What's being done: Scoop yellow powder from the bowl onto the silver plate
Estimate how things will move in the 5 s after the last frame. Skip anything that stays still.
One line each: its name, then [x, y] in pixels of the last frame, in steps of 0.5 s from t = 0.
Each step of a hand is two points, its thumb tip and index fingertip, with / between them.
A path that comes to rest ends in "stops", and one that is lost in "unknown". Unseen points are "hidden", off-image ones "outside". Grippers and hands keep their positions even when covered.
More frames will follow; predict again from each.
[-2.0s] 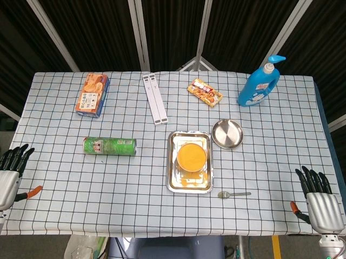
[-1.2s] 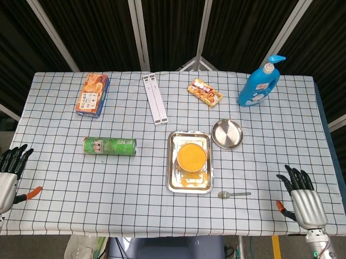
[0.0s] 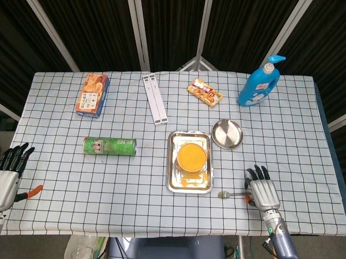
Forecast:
metal spoon: [234, 194] [234, 194] [234, 194] [234, 194] [234, 195] [234, 194] [236, 186] [238, 174] [235, 166] [226, 156] [215, 152]
right robot hand: [247, 195]/[246, 188] [246, 199]/[245, 193] [244, 198]/[243, 191] [243, 196]/[242, 191] [243, 196]/[243, 193] [243, 195]/[243, 192] [246, 188]/[246, 185] [248, 179]/[249, 176] [247, 171]/[247, 167] [236, 160]/[235, 155] [221, 155]/[218, 148]

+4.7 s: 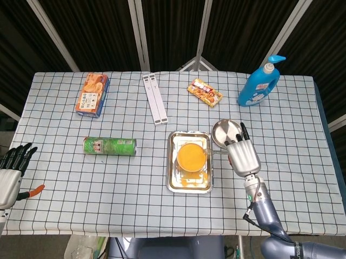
metal spoon: [220, 152] [212, 152] [209, 153] [206, 155] [205, 154] [204, 154] [202, 157] [200, 156] [197, 160] [197, 161] [204, 158]
right robot hand: [229, 155]/[227, 149] [215, 154]/[213, 147] [209, 156]/[207, 149] [206, 158]/[203, 151] [205, 157]/[202, 150] [204, 157]/[201, 150] [202, 159]/[198, 153] [199, 159]/[195, 152] [195, 162]/[191, 156] [197, 163]/[194, 156] [204, 159]/[201, 152]

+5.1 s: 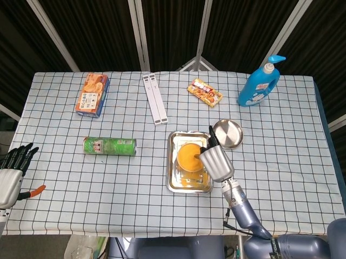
metal spoon: [206, 157] [201, 161] [203, 159] [205, 156] [205, 153] [206, 156] [203, 156] [202, 157] [202, 157] [206, 154] [218, 146]
right robot hand: [205, 159]/[203, 152] [200, 162]/[197, 155] [203, 161]/[200, 153] [205, 158]/[202, 151] [205, 155]/[202, 148] [205, 159]/[203, 152] [202, 159]/[199, 152] [200, 160]/[196, 154] [201, 161]/[197, 155] [207, 157]/[204, 151] [223, 149]/[221, 143]

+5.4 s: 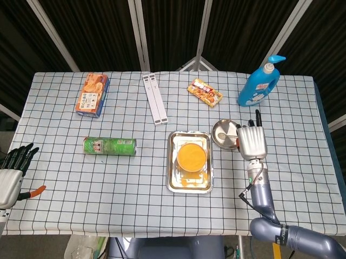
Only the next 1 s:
right robot hand: [238, 139]/[238, 133] [244, 137]/[246, 133] [247, 138]/[249, 121]

